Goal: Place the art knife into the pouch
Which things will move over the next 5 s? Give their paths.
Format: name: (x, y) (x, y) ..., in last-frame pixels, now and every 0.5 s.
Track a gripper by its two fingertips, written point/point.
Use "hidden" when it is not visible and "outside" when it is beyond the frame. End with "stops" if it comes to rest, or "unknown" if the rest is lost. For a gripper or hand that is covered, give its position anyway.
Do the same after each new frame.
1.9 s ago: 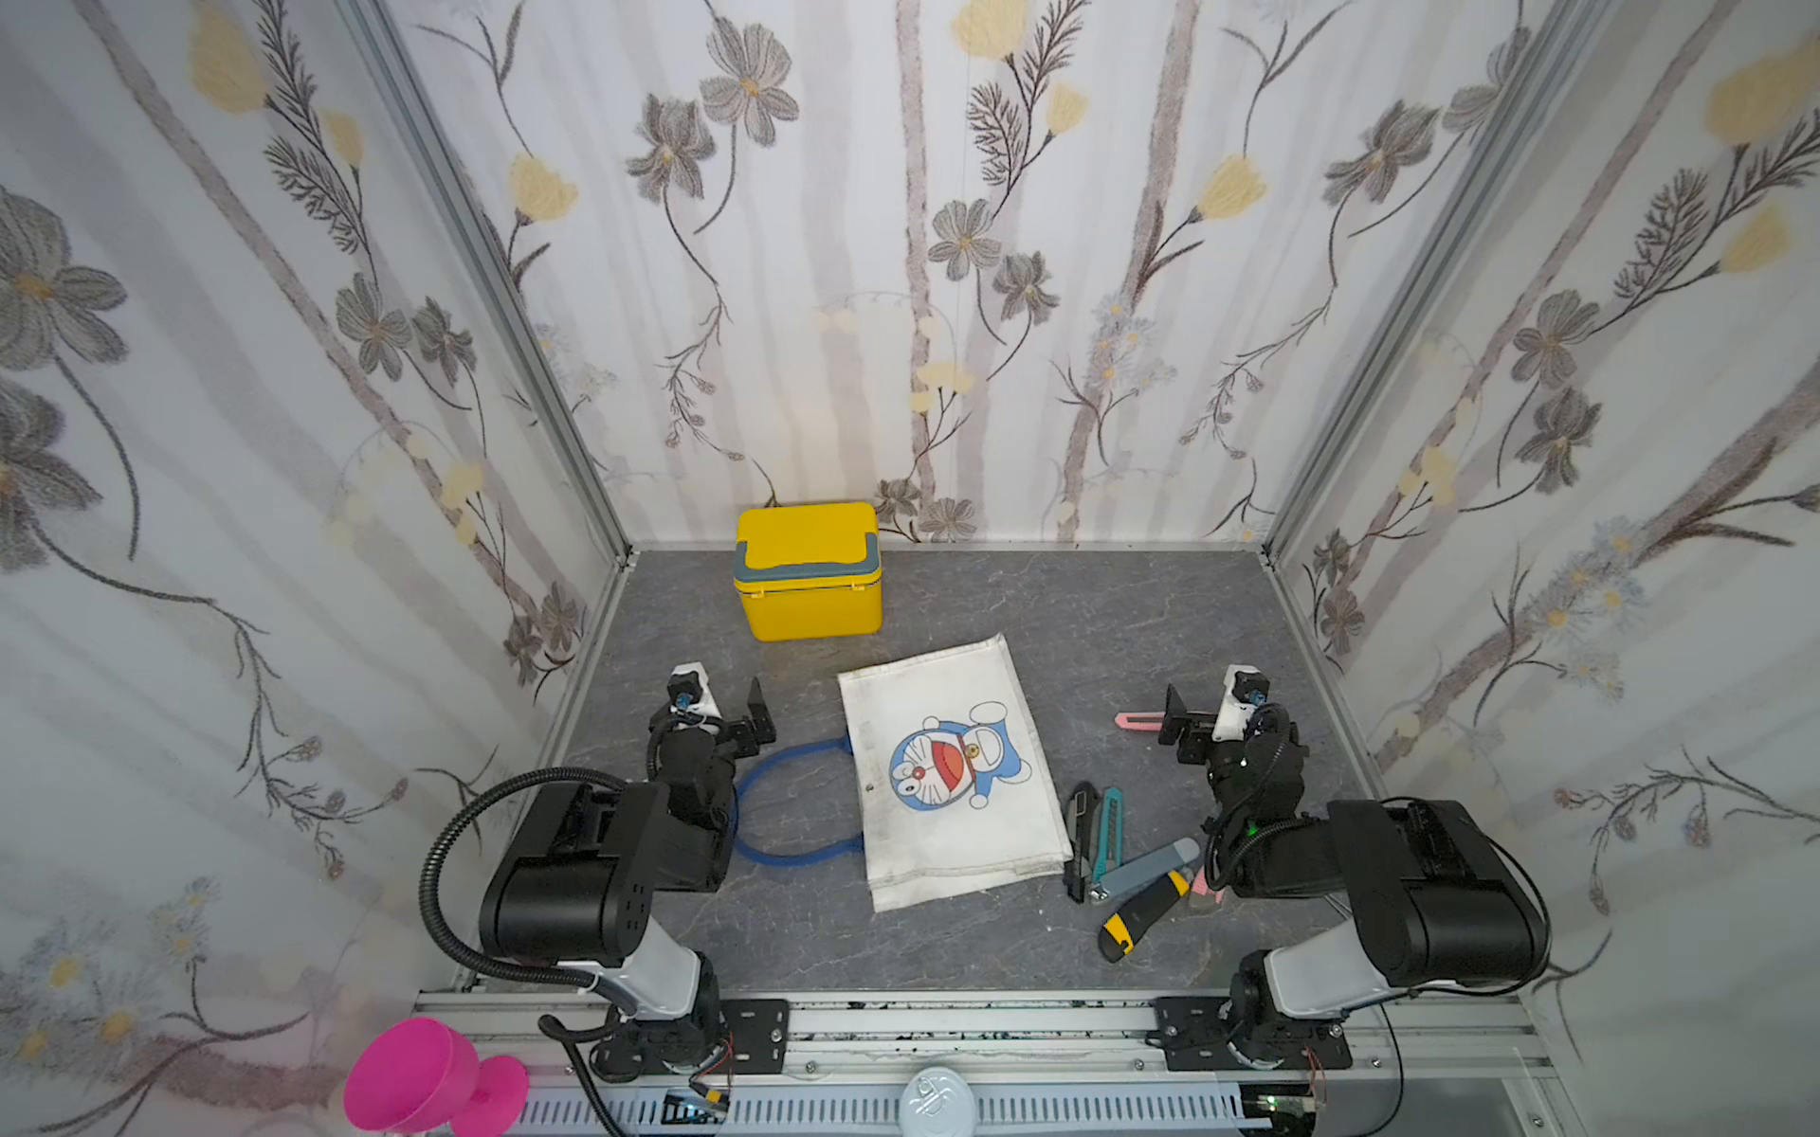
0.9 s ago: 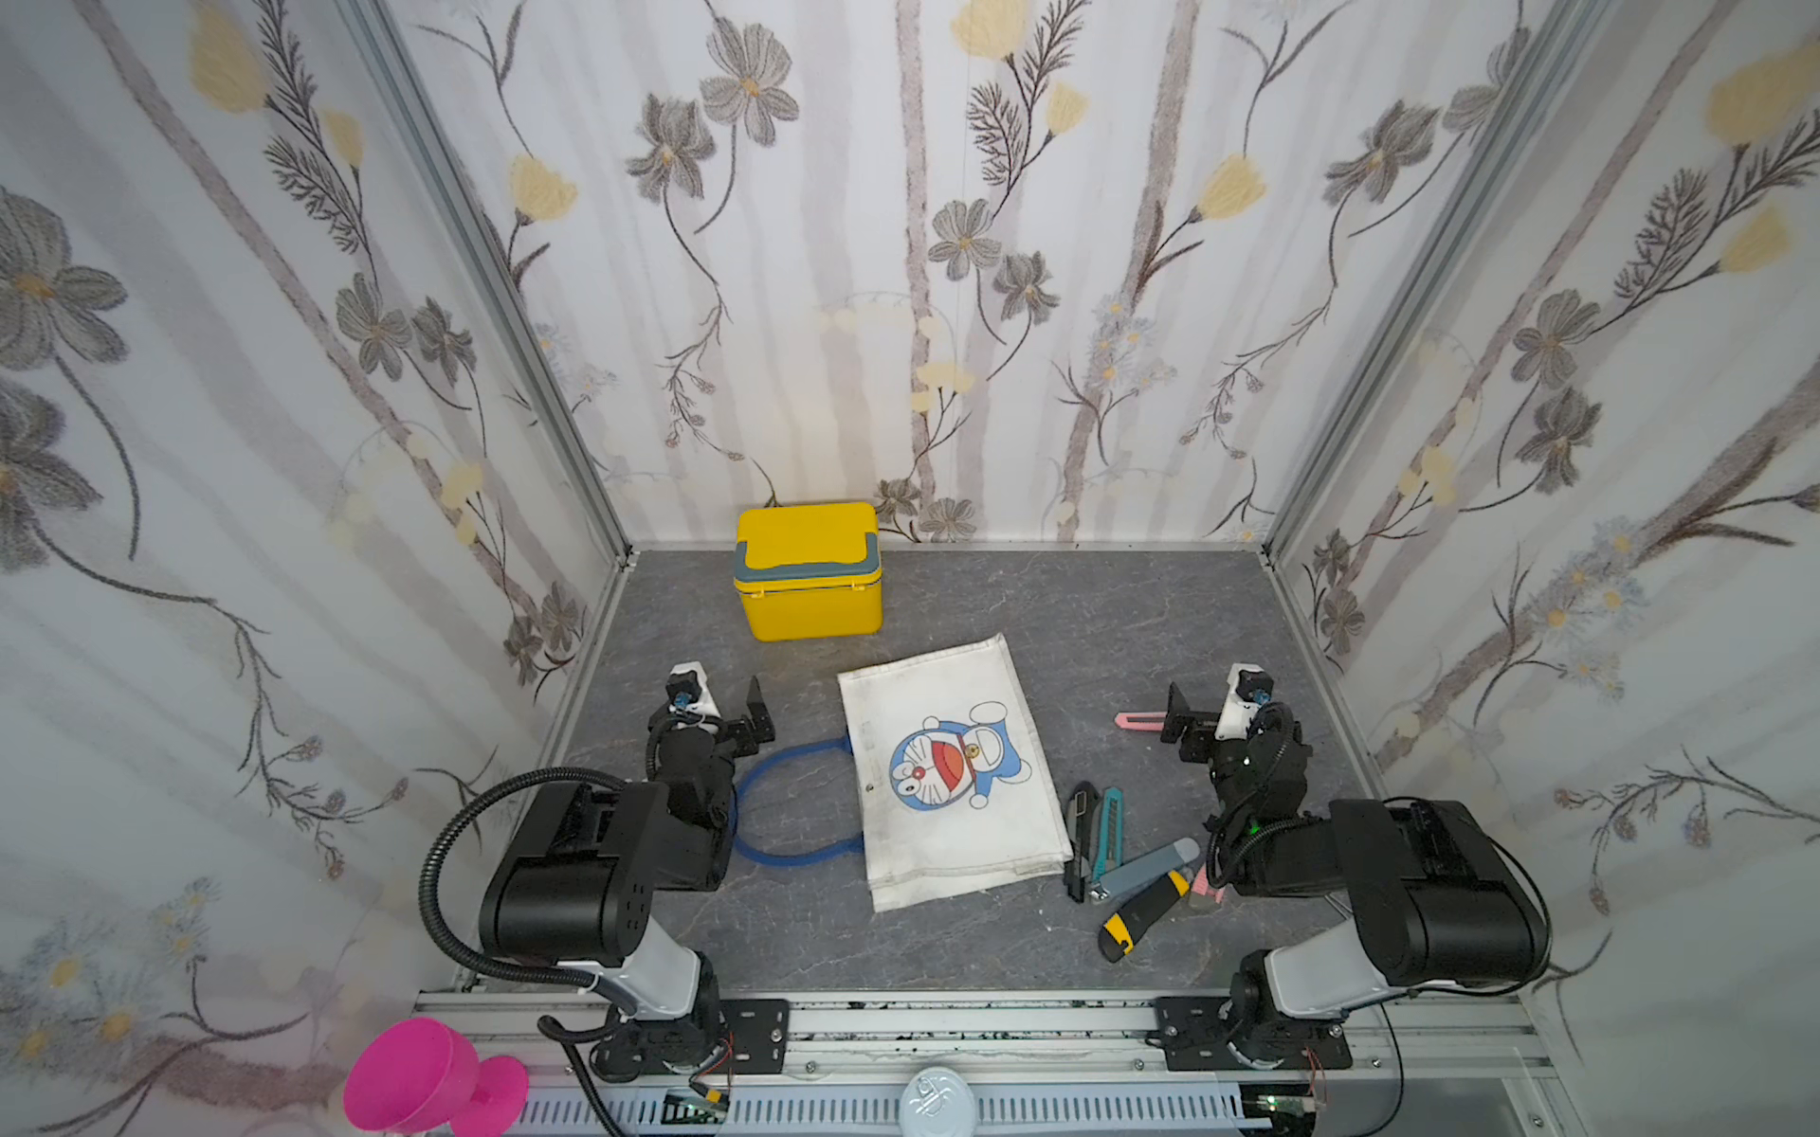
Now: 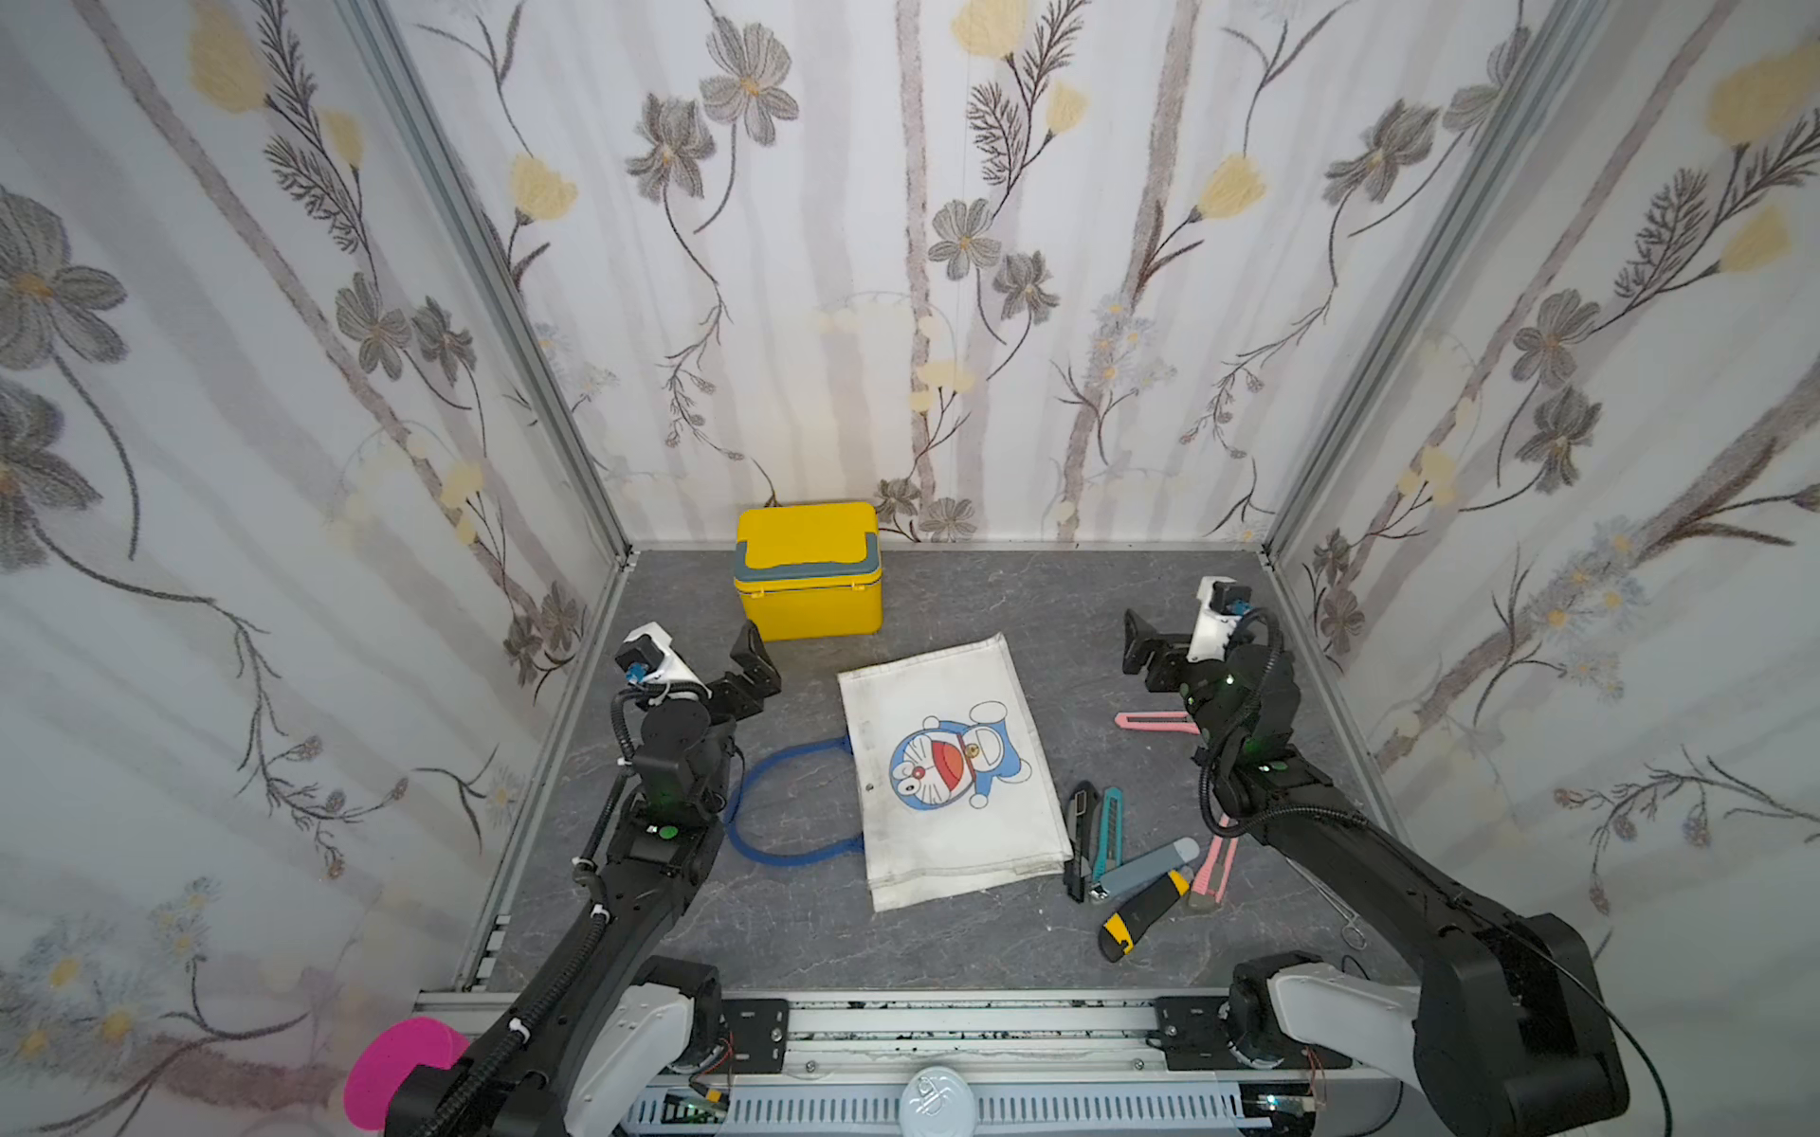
robot's left gripper: (679, 659)/(748, 628) (718, 735)/(779, 697) (724, 763)/(781, 724) (722, 772)/(778, 733) (718, 776)/(774, 739) (717, 786)/(772, 748) (721, 787)/(775, 750) (722, 789)/(776, 752) (722, 796)/(776, 758) (715, 796)/(769, 758) (701, 796)/(754, 757)
robot's right gripper: (1123, 615)/(1192, 614) (944, 700)/(993, 683) (857, 740)/(881, 730) (838, 759)/(868, 744) (854, 765)/(890, 745) (846, 778)/(882, 757) (852, 777)/(883, 760) (860, 803)/(892, 781) (870, 823)/(902, 798) (876, 812)/(895, 794) (891, 808)/(892, 807)

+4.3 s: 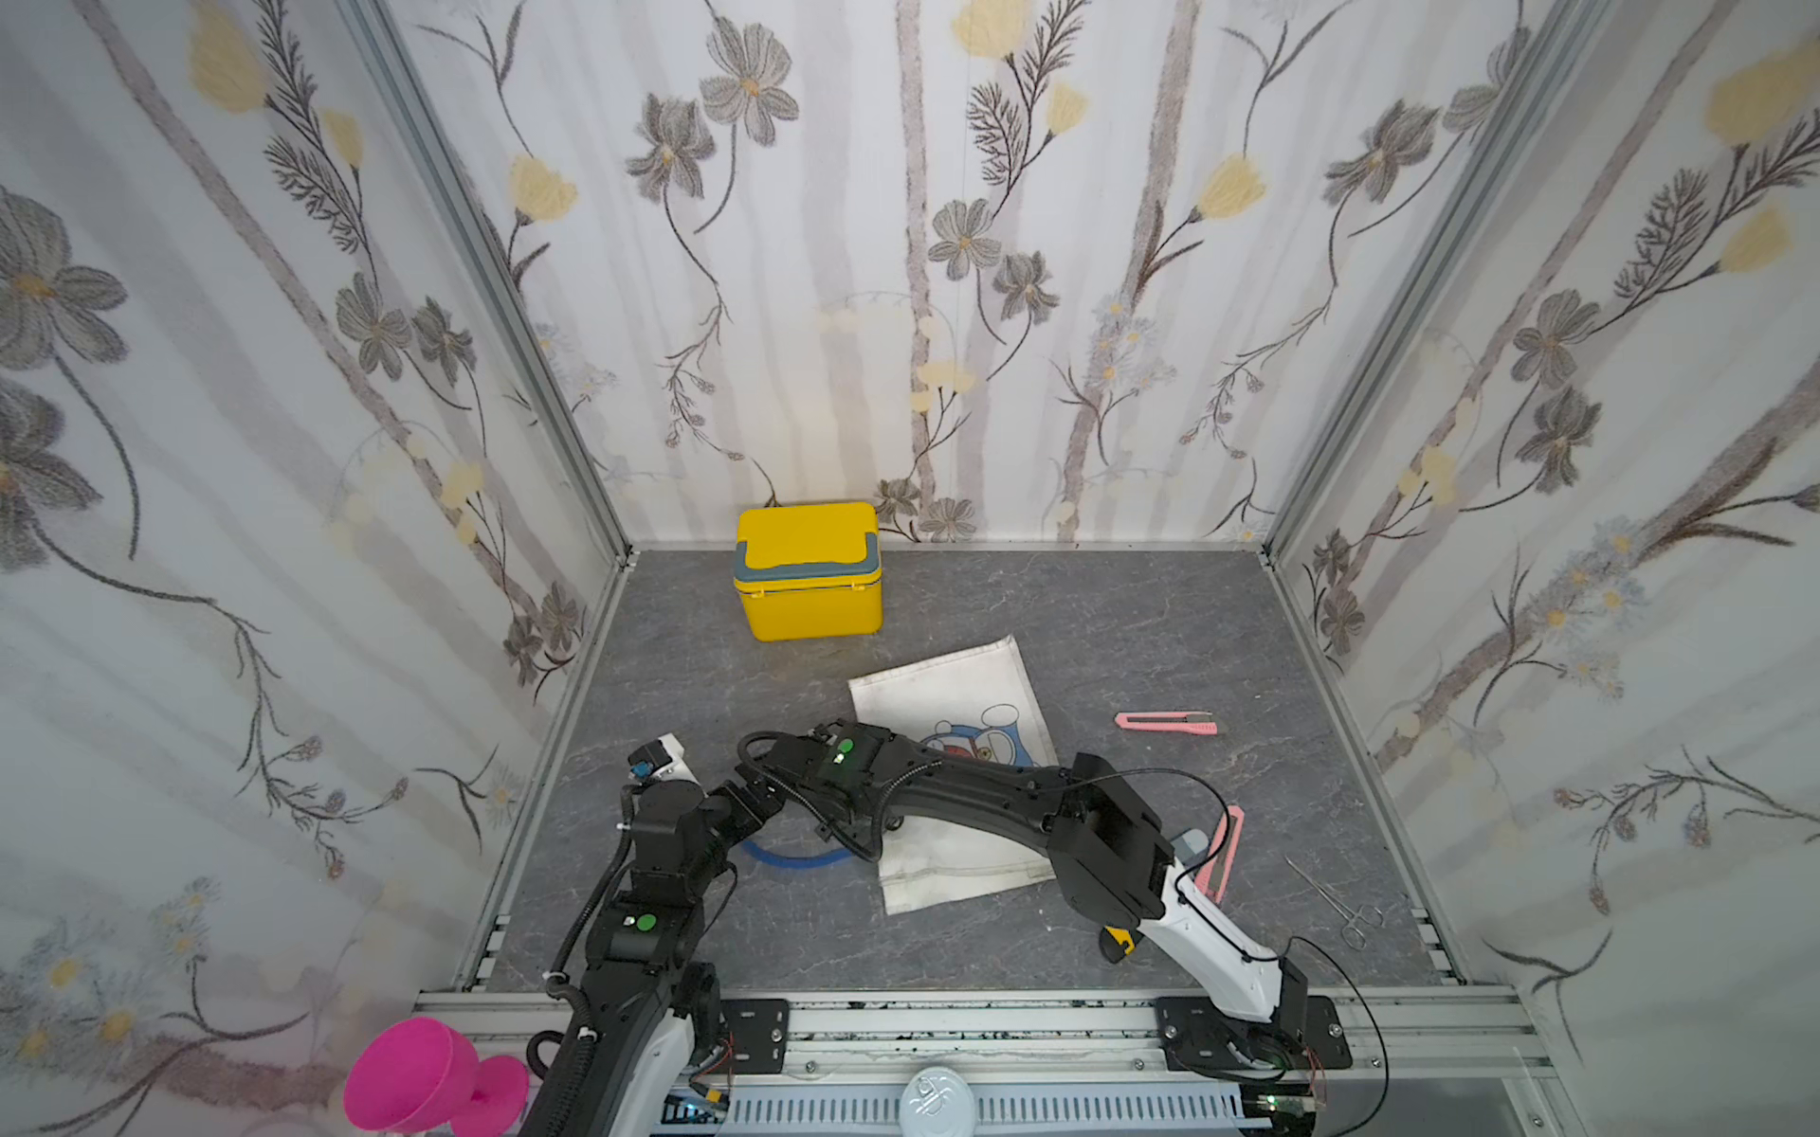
white cartoon pouch with blue handles: (950, 776) (959, 772) (968, 768) (972, 765) (977, 763) (982, 761) (988, 758) (995, 755) (1002, 751) (1011, 748) (1017, 748)
robot's right gripper: (872, 817)/(897, 795) (883, 812)/(895, 801) (894, 804)/(895, 803) (910, 779)/(910, 778) (881, 818)/(920, 790) (904, 840)/(935, 816) (911, 818)/(939, 800) (907, 807)/(936, 789) (922, 809)/(946, 793) (936, 800)/(937, 799) (942, 795)/(942, 795)

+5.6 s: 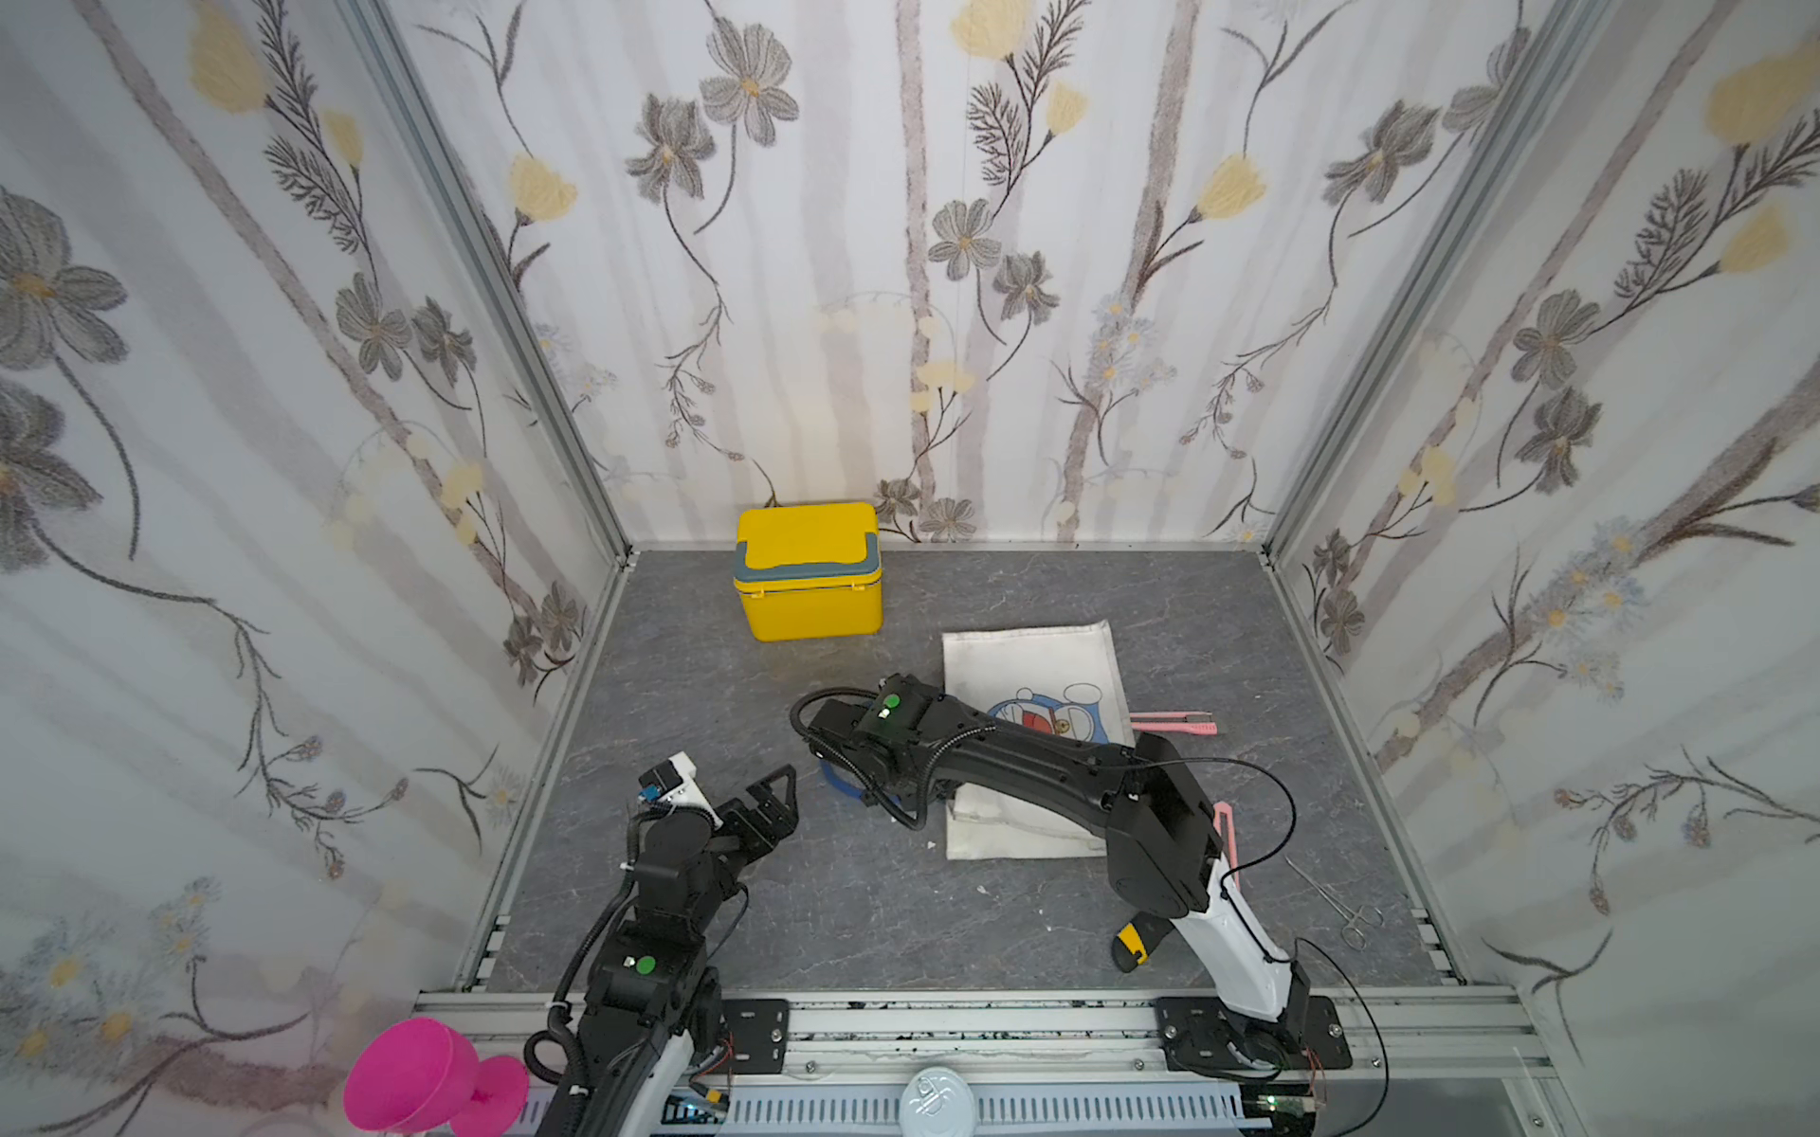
white cartoon pouch with blue handles: (1027, 745) (1027, 745) (1028, 744) (1030, 743) (1032, 742) (990, 722) (971, 709) stops
robot's left gripper: (742, 803)/(791, 771) (800, 782)/(842, 754) (904, 771)/(939, 752) (944, 784)/(972, 758) (988, 757)/(995, 751) (981, 687)/(984, 687) (970, 664)/(974, 665) (996, 623)/(1000, 622) stops
robot's right gripper: (956, 765)/(956, 765) (964, 747)/(967, 745) (1044, 740)/(1120, 741) (1062, 757)/(1128, 770) (1041, 759)/(1102, 769) (1026, 722)/(1080, 735) (1019, 692)/(1062, 706) (1014, 724)/(1069, 718) (1011, 694)/(1073, 685) (980, 705)/(1042, 687) (961, 709)/(1023, 692)

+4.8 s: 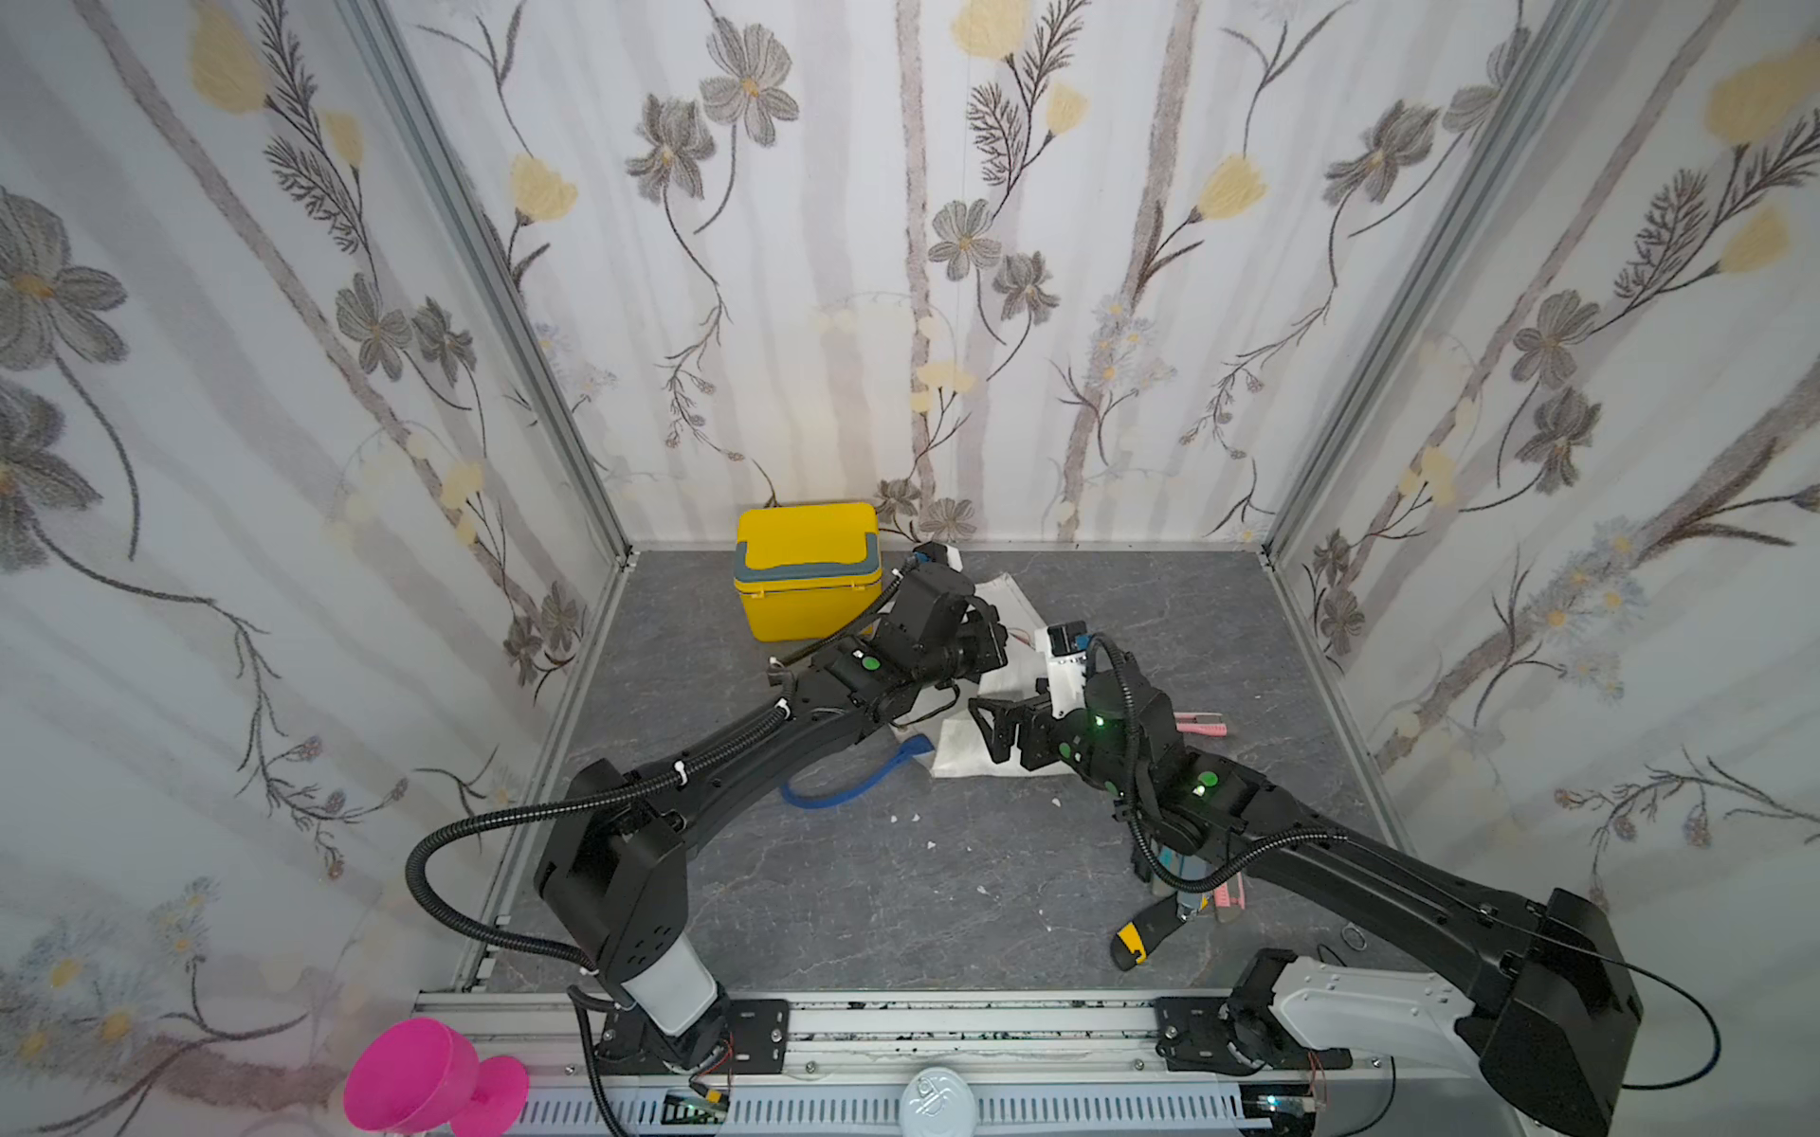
white cartoon pouch with blue handles: (964, 696) (964, 696) (950, 694) (964, 683) (976, 677) (984, 678) (991, 682) (999, 679) (1007, 675) (1010, 666) (1000, 654)
robot's left gripper: (999, 633)/(1004, 632) (1000, 639)/(1004, 637) (997, 638)/(1001, 637) (959, 632)/(1007, 616) (885, 645)/(952, 624) (856, 717)/(910, 684) (867, 709)/(914, 672) (897, 689)/(921, 671) (920, 672)/(924, 670) (917, 631)/(922, 630) (921, 602)/(926, 602)
robot's right gripper: (968, 705)/(1029, 687) (968, 693)/(1022, 683) (978, 675)/(994, 673) (999, 677)/(1002, 677) (1024, 664)/(1027, 664) (1037, 666)/(1040, 667) (1052, 663)/(1055, 664) (1058, 670)/(1060, 671) (1060, 667)/(1062, 668) (1077, 657)/(1080, 658) (1060, 633)/(1102, 646)

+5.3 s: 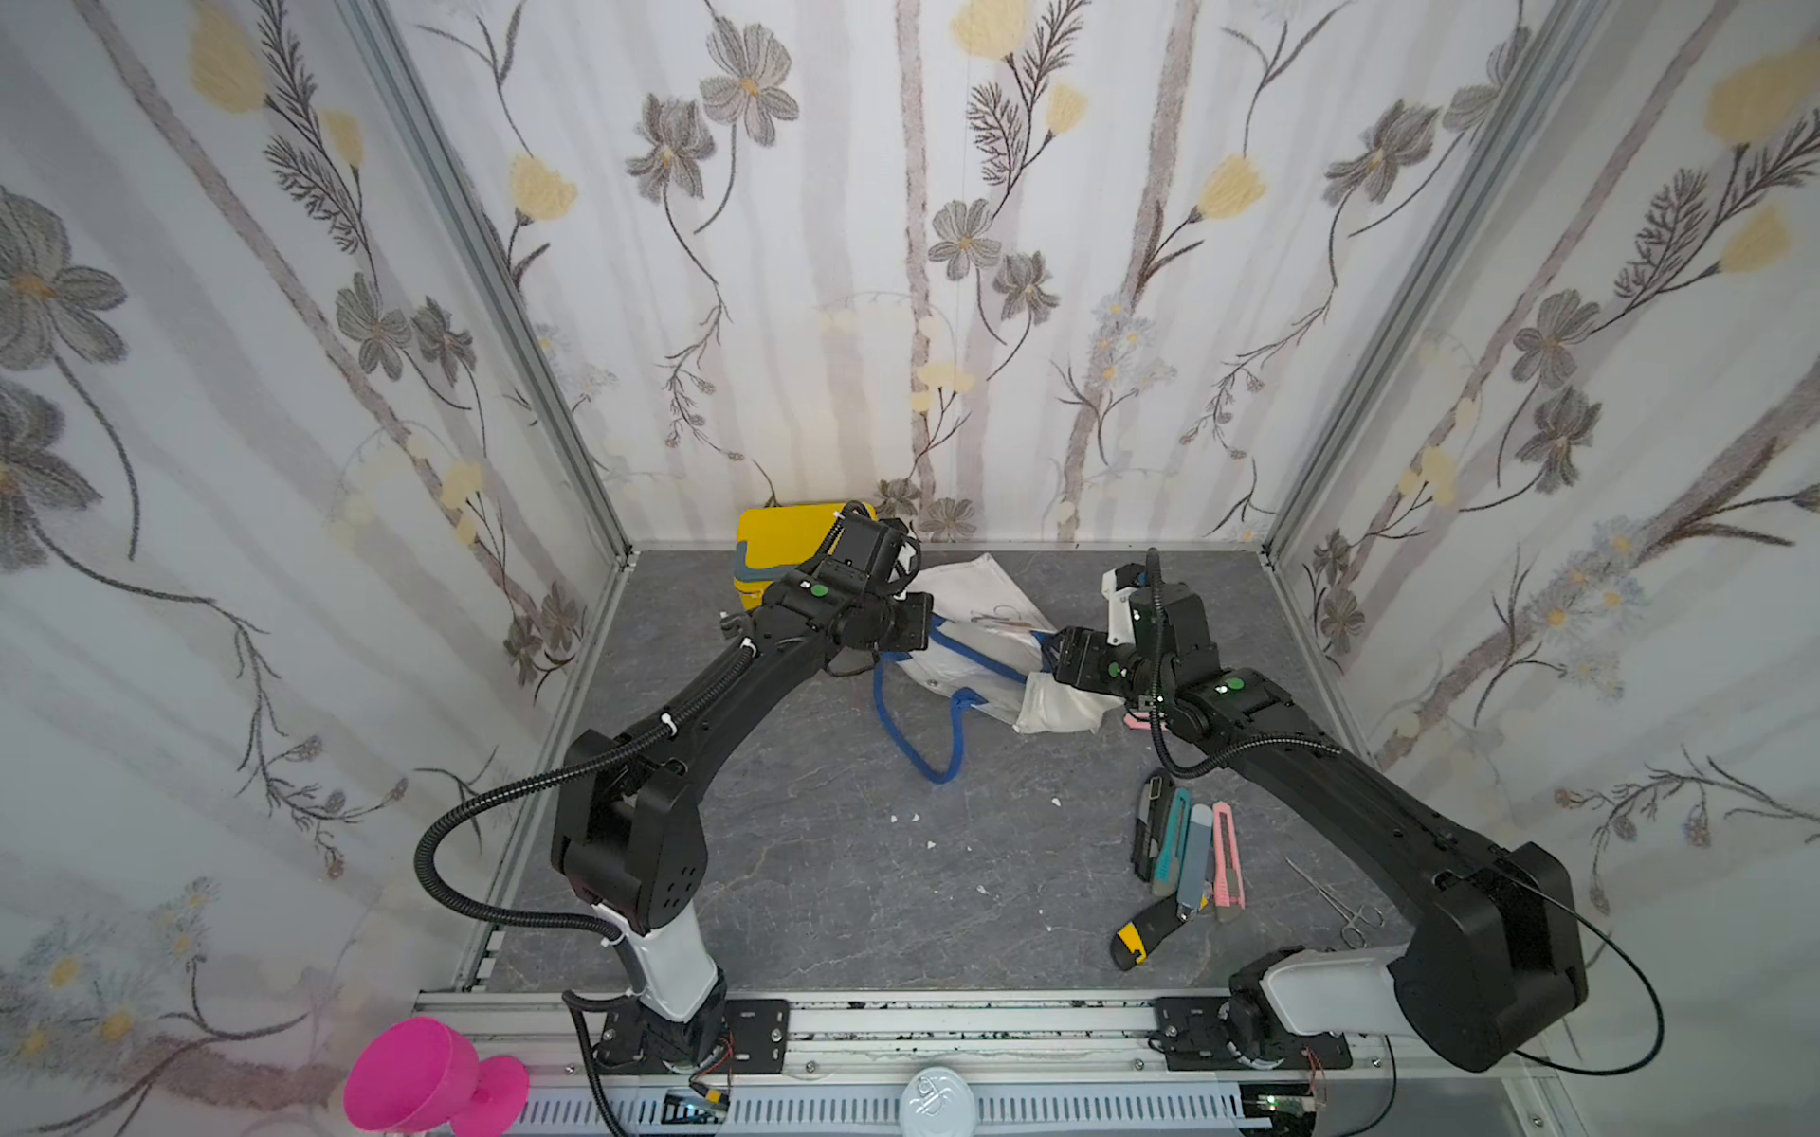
white cartoon pouch with blue handles: (992, 651) (1039, 659) (1044, 659) (1045, 659) (1050, 656) (1056, 646) (1041, 644) (979, 672) (998, 665) stops
robot's left gripper: (922, 628)/(926, 628) (926, 622)/(930, 622) (874, 650)/(905, 643) (836, 661)/(866, 650) (823, 666)/(852, 655) (818, 673)/(847, 661) (821, 683)/(870, 663) (857, 672)/(915, 654) (835, 715)/(897, 695) (847, 697)/(907, 680) (877, 665)/(932, 649)
robot's right gripper: (1045, 644)/(1087, 652) (1066, 637)/(1078, 638) (1002, 689)/(1066, 672) (994, 707)/(1047, 671) (1021, 703)/(1059, 662) (1050, 675)/(1052, 673) (1033, 625)/(1034, 624) (1006, 599)/(1006, 599) (1027, 585)/(1028, 585) stops

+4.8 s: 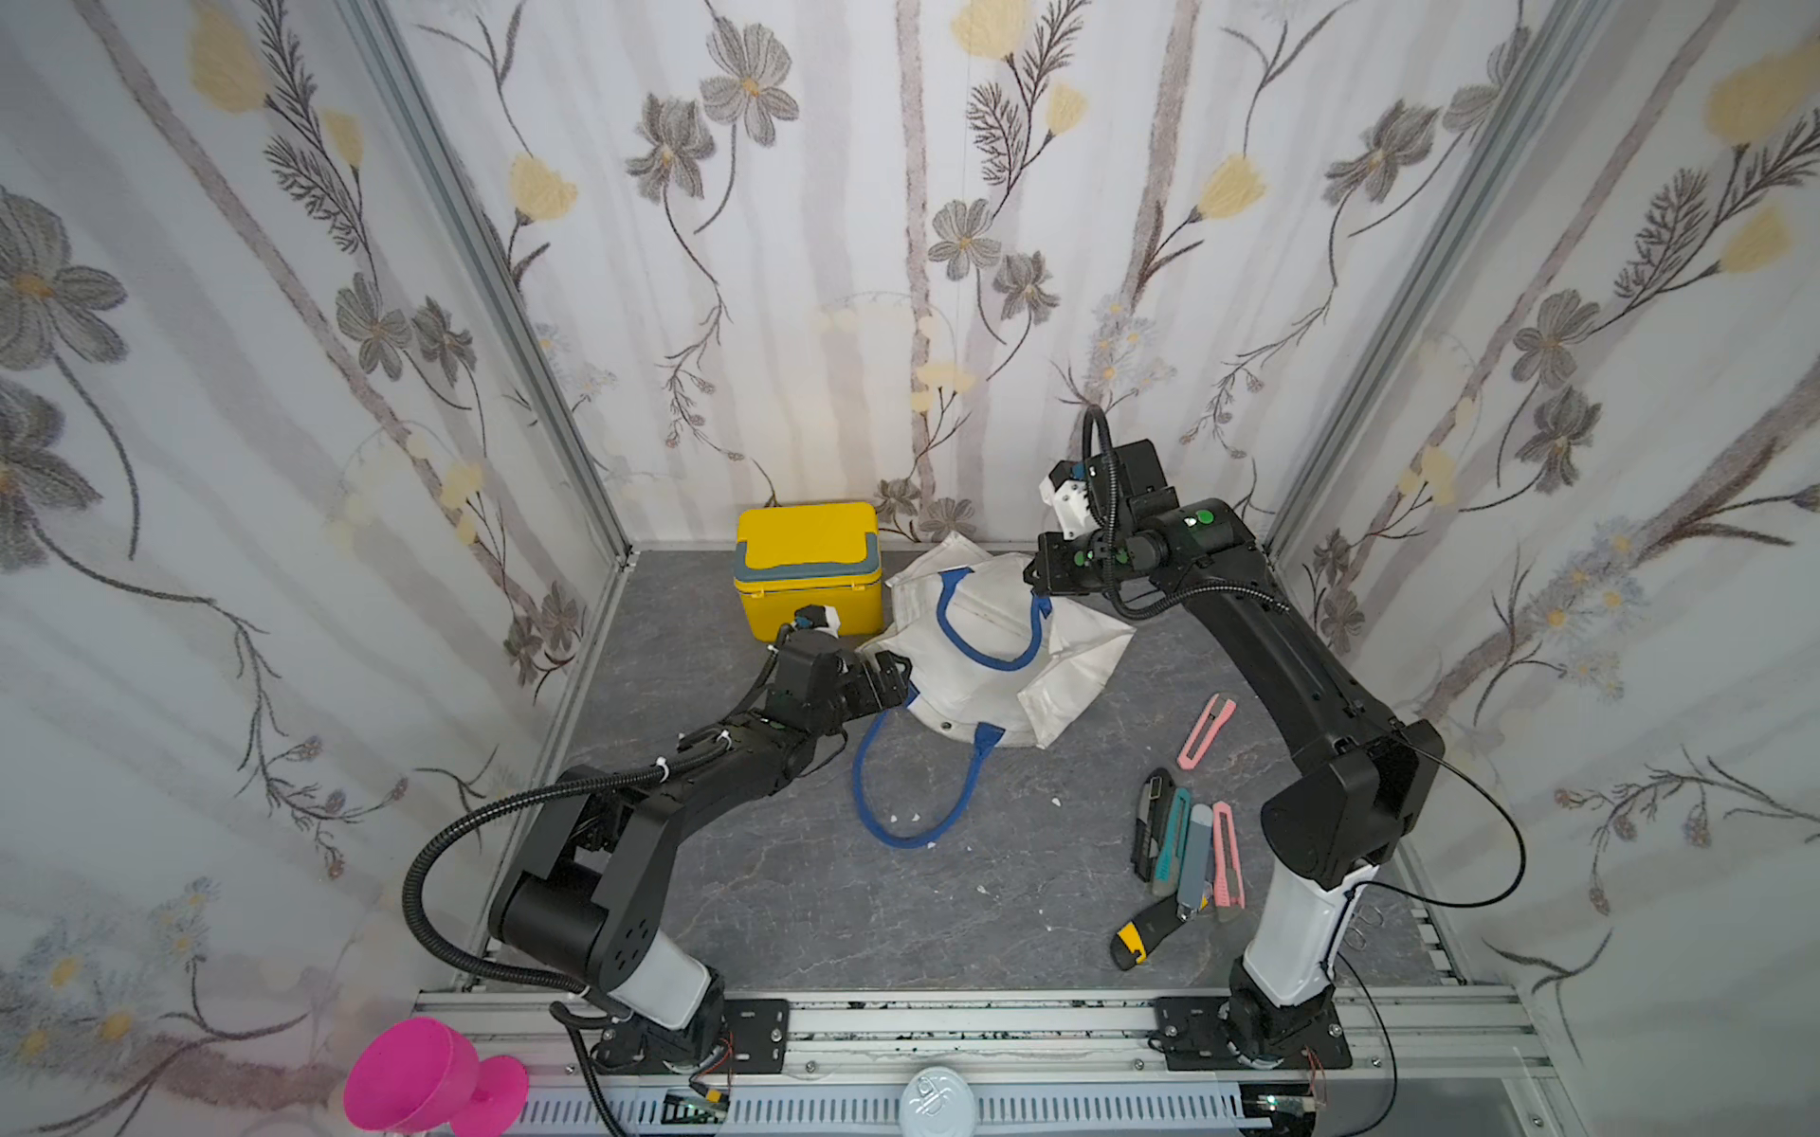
robot's left gripper: (850, 682)/(907, 663) (885, 680)/(931, 666) (935, 642)/(939, 640) (937, 613)/(942, 613) (940, 633)/(945, 632) (929, 634)/(934, 634) (919, 615)/(923, 615) stops
robot's right gripper: (1027, 574)/(1028, 574) (1036, 571)/(1037, 571) (1052, 587)/(1053, 587) (1063, 578)/(1099, 584) (1059, 571)/(1121, 577) (1110, 585)/(1176, 597) (1125, 689)/(1188, 712) (1158, 682)/(1218, 714) (1196, 686)/(1251, 721) (1198, 691)/(1238, 717) (1204, 688)/(1231, 705)

